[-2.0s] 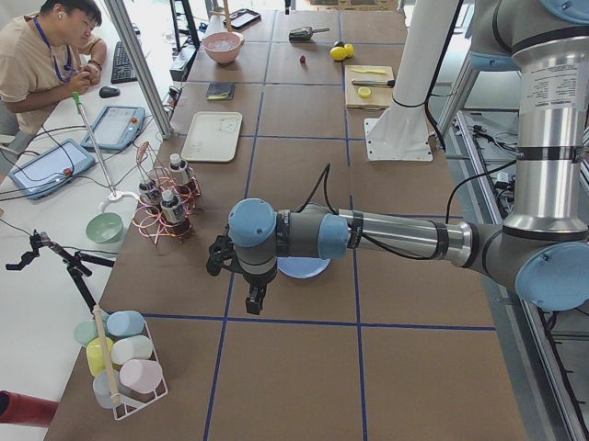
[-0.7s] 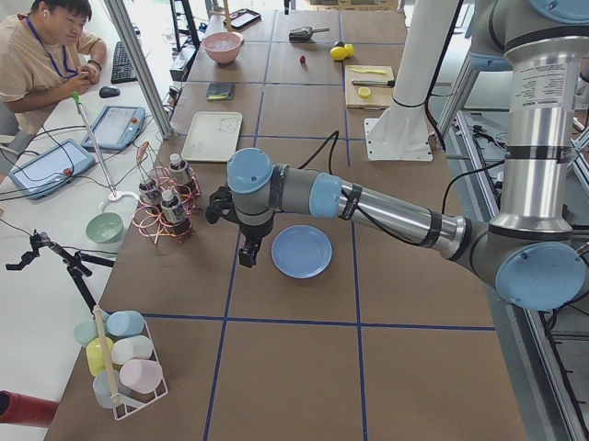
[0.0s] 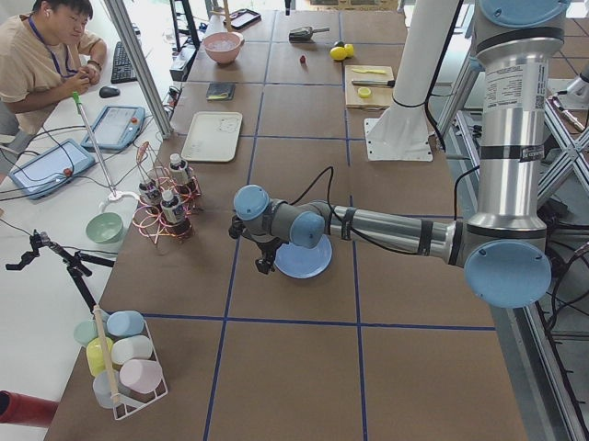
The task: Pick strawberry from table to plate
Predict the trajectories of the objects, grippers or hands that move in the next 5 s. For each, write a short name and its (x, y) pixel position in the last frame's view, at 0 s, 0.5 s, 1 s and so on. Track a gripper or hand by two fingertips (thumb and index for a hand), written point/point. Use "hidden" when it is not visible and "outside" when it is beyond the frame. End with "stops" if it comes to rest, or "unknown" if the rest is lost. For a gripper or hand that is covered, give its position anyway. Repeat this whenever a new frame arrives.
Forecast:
blue plate: (302, 251) (302, 251) (302, 251) (300, 242) (295, 206) (289, 152) (291, 144) (293, 136) (294, 130) stops
left gripper: (262, 273)/(268, 269) (268, 284)/(276, 280) (272, 284)/(279, 280) (272, 273)/(279, 270) (270, 236)/(276, 233) (271, 181)/(275, 178) (276, 169)/(280, 166) (281, 157)/(285, 154) (285, 146)/(289, 144) stops
right gripper: (287, 15)/(287, 12) (287, 15)/(287, 12) (287, 15)/(287, 12) (287, 15)/(287, 12) (287, 15)/(287, 12) (286, 16)/(286, 13) (287, 18)/(287, 15) (288, 20)/(288, 17) (288, 23)/(288, 20) (290, 39)/(290, 35) (293, 53)/(293, 49)
hand on the left: (87, 73)/(91, 77) (85, 69)/(92, 72) (82, 66)/(91, 71) stops

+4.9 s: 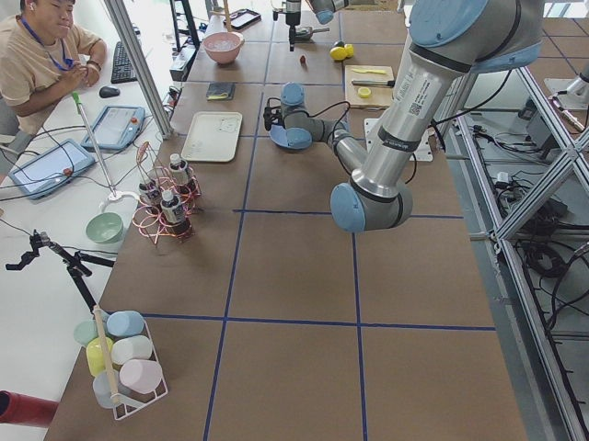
red strawberry: (303, 60) (303, 60) (302, 60) (299, 62) (297, 64) (299, 85) (302, 109) (299, 117) (297, 125) (294, 132) (294, 132)
left gripper: (283, 147)/(290, 145) (282, 146)/(289, 145) (281, 148)/(288, 146) (280, 153)/(286, 150) (279, 158)/(283, 154) (271, 186)/(274, 181) (261, 216)/(264, 211) (261, 219)/(264, 214) (261, 222)/(264, 217) stops
right gripper: (292, 51)/(292, 48) (297, 58)/(298, 54) (300, 63)/(301, 58) (299, 64)/(299, 60) (297, 66)/(297, 62) (299, 87)/(299, 83) (302, 111)/(302, 107) (299, 118)/(299, 115) (296, 126)/(297, 122) (293, 133)/(294, 130) (292, 134)/(292, 129)
hand on the left: (79, 63)/(87, 70) (82, 67)/(90, 73) (85, 69)/(92, 75) (85, 70)/(91, 76) stops

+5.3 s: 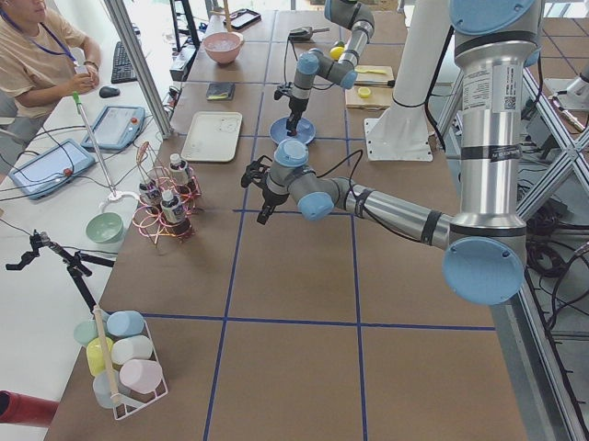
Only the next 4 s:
left gripper: (260, 224)/(263, 219) (260, 223)/(263, 218) (260, 241)/(262, 235) (260, 262)/(262, 255) (261, 275)/(263, 268) (263, 283)/(265, 276) (265, 289)/(267, 282) (268, 292)/(269, 284) (270, 294)/(271, 286)
right gripper: (291, 135)/(291, 129) (284, 124)/(285, 120) (285, 83)/(285, 79) (286, 38)/(287, 34) outside outside outside outside outside
hand on the left: (87, 74)/(93, 79) (87, 74)/(93, 79) (86, 74)/(92, 79) (86, 74)/(91, 78) (85, 75)/(91, 80) (85, 78)/(91, 82) (88, 80)/(94, 82) (96, 79)/(102, 78) (104, 79)/(110, 74)
hand on the right: (87, 69)/(92, 78) (87, 69)/(92, 78) (75, 44)/(77, 48) (62, 15)/(60, 13) (58, 6)/(55, 0) (60, 7)/(57, 1) (61, 13)/(59, 6) (61, 24)/(58, 19) (60, 36)/(57, 31)

